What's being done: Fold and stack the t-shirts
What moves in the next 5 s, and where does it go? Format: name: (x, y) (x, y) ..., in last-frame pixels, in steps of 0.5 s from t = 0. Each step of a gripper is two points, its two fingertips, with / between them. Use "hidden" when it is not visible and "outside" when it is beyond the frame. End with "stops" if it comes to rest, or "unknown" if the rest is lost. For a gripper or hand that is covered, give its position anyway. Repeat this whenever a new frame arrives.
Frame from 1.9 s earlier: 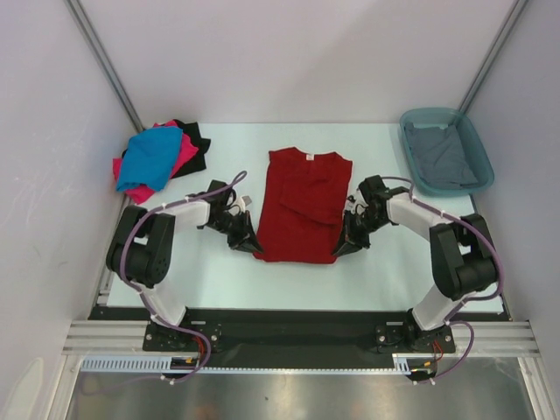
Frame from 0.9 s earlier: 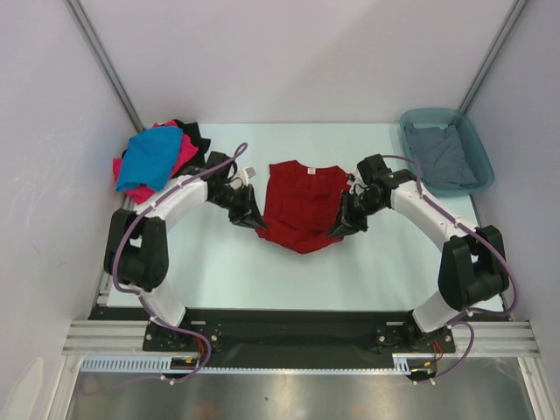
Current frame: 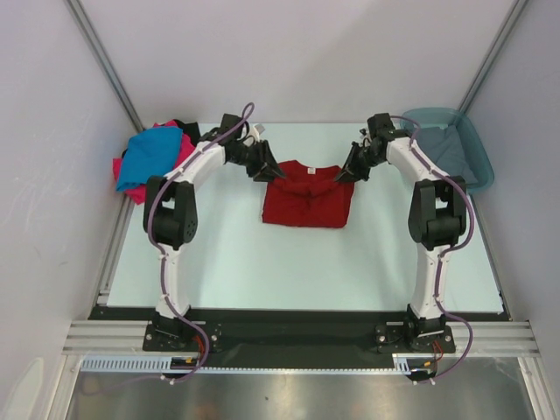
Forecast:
red t-shirt: (308, 195) (309, 194) (311, 192) (312, 192) (312, 192) (312, 192) (312, 192) (312, 192) (314, 187) stops
robot's left gripper: (279, 181)/(285, 177) (279, 180)/(285, 175) (277, 173)/(287, 162) (260, 158)/(272, 142) (275, 168)/(288, 153) (283, 171)/(295, 155) (282, 174)/(294, 158) (280, 176)/(293, 160) (280, 176)/(293, 160) (280, 176)/(293, 161) (260, 179)/(279, 167)
robot's right gripper: (336, 182)/(336, 182) (340, 179)/(340, 179) (342, 169)/(347, 173) (350, 154)/(359, 162) (344, 159)/(354, 166) (339, 163)/(348, 170) (332, 166)/(340, 174) (340, 172)/(340, 172) (342, 155)/(342, 155) (345, 148)/(354, 159) (358, 156)/(371, 167)

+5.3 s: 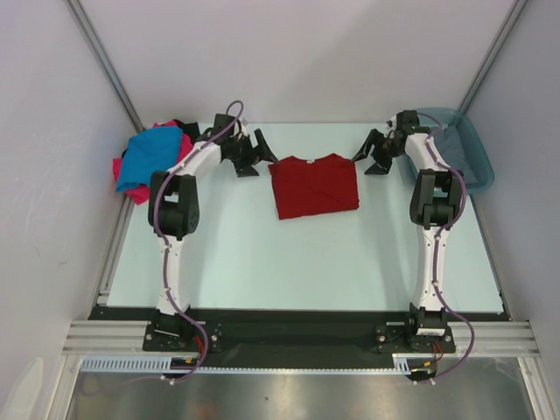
red t-shirt: (315, 186) (315, 192) (315, 205) (315, 216) (317, 222) (319, 227) (320, 232) (320, 232) (321, 231) (323, 228) (325, 222)
robot's left gripper: (259, 174)/(277, 162) (276, 172)/(289, 158) (290, 179)/(302, 165) (276, 215)/(292, 201) (271, 221)/(288, 209) (277, 201)/(295, 191) (280, 204)/(298, 194) (280, 205)/(298, 195) (280, 204)/(298, 195) (280, 204)/(298, 194) (287, 199)/(303, 189)
robot's right gripper: (353, 162)/(366, 173) (340, 166)/(352, 177) (331, 183)/(333, 185) (341, 218)/(342, 219) (345, 208)/(363, 216) (352, 201)/(370, 205) (353, 208)/(363, 211) (348, 209)/(354, 211) (352, 207)/(352, 207) (359, 201)/(359, 201) (353, 187)/(353, 187)

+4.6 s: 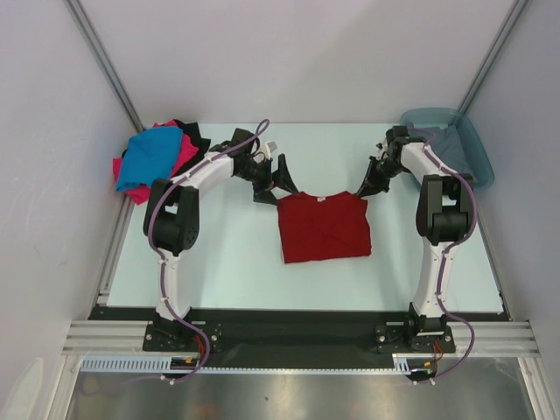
red t-shirt: (324, 227) (325, 221) (326, 213) (326, 213) (326, 213) (326, 213) (326, 214) (325, 222) (324, 230) stops
robot's left gripper: (280, 204)/(298, 194) (291, 199)/(306, 190) (293, 199)/(309, 190) (292, 198)/(309, 189) (295, 190)/(313, 181) (294, 186)/(313, 177) (293, 194)/(311, 184) (291, 201)/(310, 192) (293, 194)/(311, 185) (282, 180)/(304, 169) (275, 179)/(299, 169)
robot's right gripper: (358, 196)/(358, 196) (349, 183)/(349, 183) (348, 172)/(349, 174) (351, 152)/(365, 168) (366, 155)/(385, 168) (363, 185)/(383, 196) (355, 203)/(373, 214) (346, 241)/(351, 243) (353, 203)/(379, 210) (337, 151)/(363, 160) (325, 169)/(352, 176)

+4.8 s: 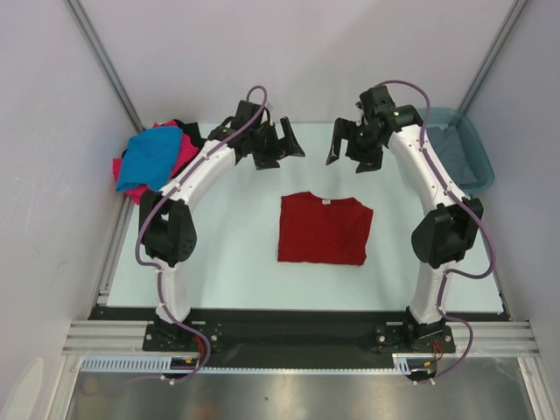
robot's left gripper: (280, 165)/(304, 155) (265, 191)/(291, 182) (260, 209)/(287, 202) (268, 206)/(293, 199) (240, 213)/(268, 209) (232, 214)/(260, 210) (235, 211)/(263, 205) (238, 211)/(265, 205) (237, 214)/(264, 208) (239, 213)/(266, 206) (242, 213)/(268, 205)
robot's right gripper: (328, 163)/(356, 171) (324, 175)/(353, 181) (313, 204)/(343, 209) (318, 207)/(347, 208) (329, 190)/(359, 189) (335, 201)/(366, 199) (323, 208)/(350, 209) (338, 213)/(361, 214) (346, 199)/(368, 201) (349, 198)/(369, 201) (350, 203)/(370, 206)

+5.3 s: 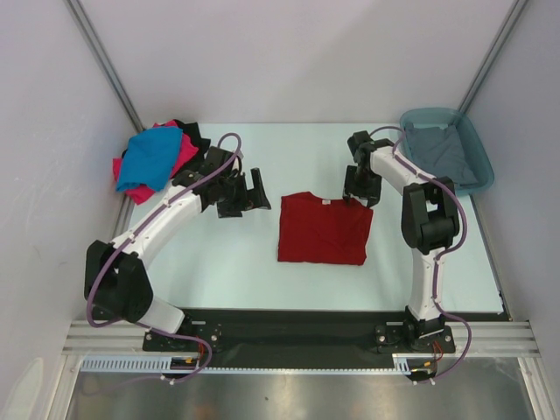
red t-shirt: (324, 230) (324, 230) (327, 228) (330, 221) (332, 210) (332, 208) (332, 208) (332, 208) (331, 208) (328, 209) (328, 213)
robot's left gripper: (242, 214)/(269, 207) (243, 214)/(269, 207) (245, 212)/(271, 205) (248, 214)/(273, 206) (268, 215)/(290, 211) (303, 190)/(319, 187) (307, 179)/(322, 176) (307, 174)/(319, 168) (310, 175)/(322, 169) (313, 186)/(322, 180) (311, 224)/(322, 221)
robot's right gripper: (350, 205)/(367, 208) (359, 207)/(359, 207) (365, 202)/(365, 202) (360, 185)/(360, 185) (346, 172)/(346, 172) (347, 149)/(364, 159) (366, 175)/(388, 188) (364, 199)/(385, 214) (351, 209)/(372, 225) (342, 202)/(361, 218) (335, 188)/(355, 200)

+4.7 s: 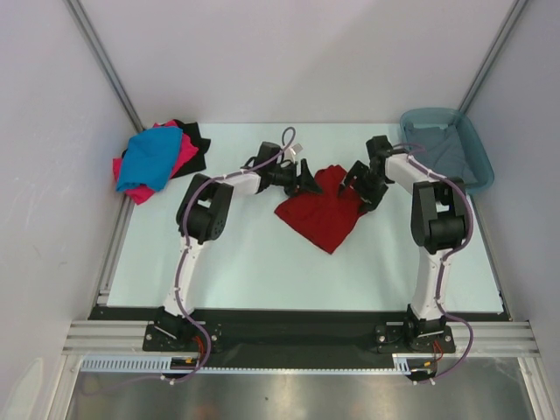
red t-shirt: (326, 210) (331, 217) (331, 222) (323, 226) (318, 228) stops
robot's left gripper: (314, 199)/(323, 194) (306, 232)/(318, 229) (308, 222)/(313, 221) (299, 226)/(300, 226) (283, 227)/(299, 228) (291, 174)/(311, 177) (287, 188)/(303, 190) (288, 190)/(302, 191) (289, 194)/(299, 196) (289, 194)/(296, 195) (292, 192)/(293, 193)
robot's right gripper: (339, 196)/(357, 210) (336, 189)/(356, 201) (334, 197)/(355, 208) (336, 203)/(357, 213) (335, 197)/(356, 209) (335, 178)/(355, 191) (339, 180)/(361, 193) (341, 180)/(362, 193) (341, 180)/(363, 193) (340, 182)/(361, 194) (338, 186)/(359, 198)

